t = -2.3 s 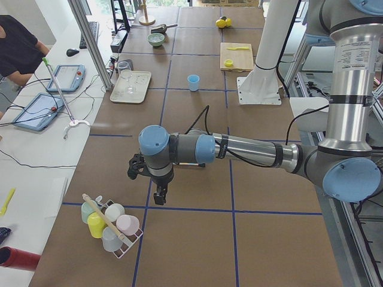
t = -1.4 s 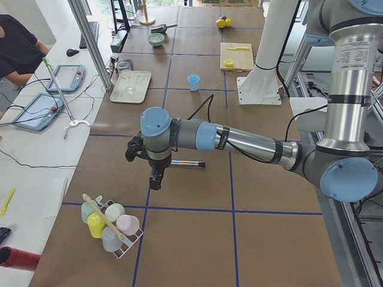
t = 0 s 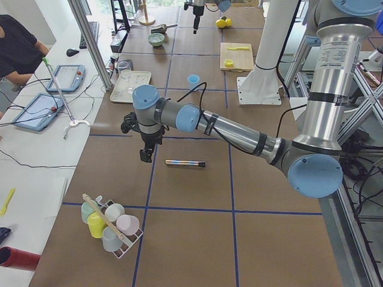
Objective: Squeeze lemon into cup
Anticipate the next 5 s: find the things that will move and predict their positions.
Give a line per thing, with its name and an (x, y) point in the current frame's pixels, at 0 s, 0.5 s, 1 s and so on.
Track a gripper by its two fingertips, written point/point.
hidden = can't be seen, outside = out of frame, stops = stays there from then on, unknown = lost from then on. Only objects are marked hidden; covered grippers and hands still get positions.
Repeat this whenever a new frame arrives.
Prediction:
robot's right gripper: (194, 36)/(196, 32) (206, 51)/(207, 46) (220, 61)/(220, 56) (227, 65)/(226, 59) (229, 66)/(227, 60) (229, 67)/(227, 60) (228, 67)/(227, 60) (228, 67)/(226, 61) (227, 67)/(226, 62) (225, 66)/(224, 62) (224, 65)/(223, 61)

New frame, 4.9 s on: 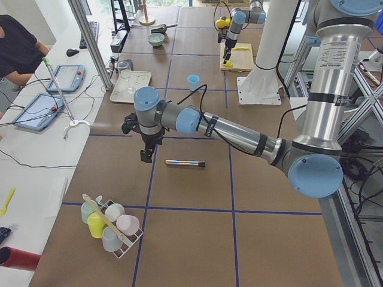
yellow lemon slice: (227, 63) (227, 62) (225, 61) (223, 60) (219, 59) (210, 63) (200, 66) (195, 71) (193, 74) (194, 74) hidden
robot's right gripper: (224, 65)/(223, 61) (224, 63)/(223, 61) (224, 61)/(224, 59) (221, 58)/(221, 56) (219, 59)/(219, 57) (210, 64)/(210, 61) (198, 66)/(199, 64) (190, 72)/(191, 69) (192, 75)/(192, 72) stops

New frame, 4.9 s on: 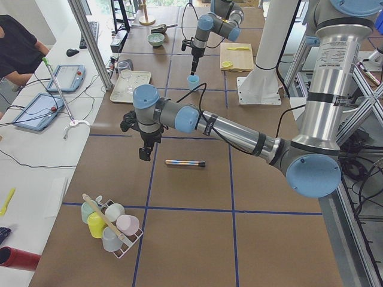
robot's left gripper: (148, 160)/(158, 143) (148, 161)/(157, 145) (160, 158)/(166, 143) (171, 158)/(174, 144) (177, 162)/(179, 148) (177, 169)/(180, 155) (175, 169)/(178, 155) (175, 169)/(178, 156) (176, 170)/(179, 157) (177, 170)/(179, 159) (178, 165)/(179, 161)
robot's right gripper: (192, 77)/(193, 70) (189, 68)/(190, 61) (180, 45)/(181, 38) (177, 23)/(176, 17) (177, 13)/(176, 7) stops

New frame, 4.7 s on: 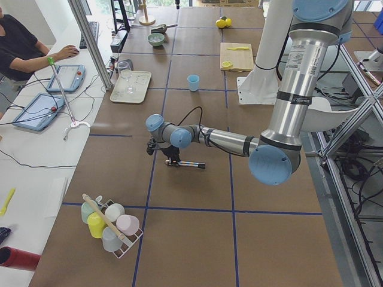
steel muddler with black tip: (185, 164) (180, 156) (175, 131) (170, 103) (165, 75) (170, 62) (175, 52) (179, 52) (182, 56) (185, 60) (188, 63)
robot's left gripper: (178, 168)/(179, 161) (174, 159)/(175, 155) (154, 138)/(156, 134) (151, 102)/(153, 100) (158, 74)/(160, 71) (162, 53)/(164, 49) (171, 49)/(173, 45) (174, 49)/(176, 46) (179, 56)/(181, 53) (181, 57)/(183, 54) (184, 60)/(186, 57)
robot's right gripper: (178, 11)/(176, 7) (177, 11)/(176, 6) (176, 8)/(175, 3) (178, 9)/(176, 3) (179, 9)/(177, 3) (183, 9)/(182, 4) (188, 8)/(188, 3) (190, 5)/(190, 1) stops

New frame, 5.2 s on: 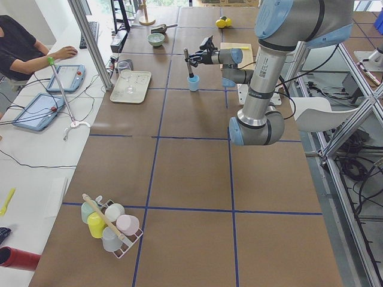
steel muddler with black tip: (189, 63) (190, 67) (190, 70) (191, 71) (191, 66) (191, 54) (185, 50) (183, 68) (183, 87) (186, 105) (189, 123)
robot's left gripper: (185, 60)/(187, 58) (187, 63)/(189, 60) (187, 67)/(188, 64) (187, 69)/(189, 66) (188, 63)/(190, 60) (188, 50)/(191, 47) (177, 43)/(181, 41) (170, 62)/(174, 60) (180, 84)/(183, 81) (182, 100)/(184, 96) (183, 122)/(183, 118)

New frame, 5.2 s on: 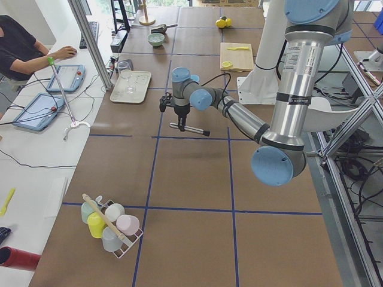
steel muddler with black tip: (190, 129) (188, 142) (187, 156) (186, 168) (186, 170) (186, 170) (186, 170) (186, 170) (186, 170) hidden hidden
robot's left gripper: (182, 131)/(183, 127) (180, 154)/(181, 151) (180, 166)/(181, 163) (179, 170)/(180, 166) (177, 172)/(179, 161) (162, 159)/(164, 147) (143, 151)/(147, 137) (141, 178)/(148, 160) (149, 193)/(154, 173) (148, 201)/(154, 180) (159, 211)/(164, 190)

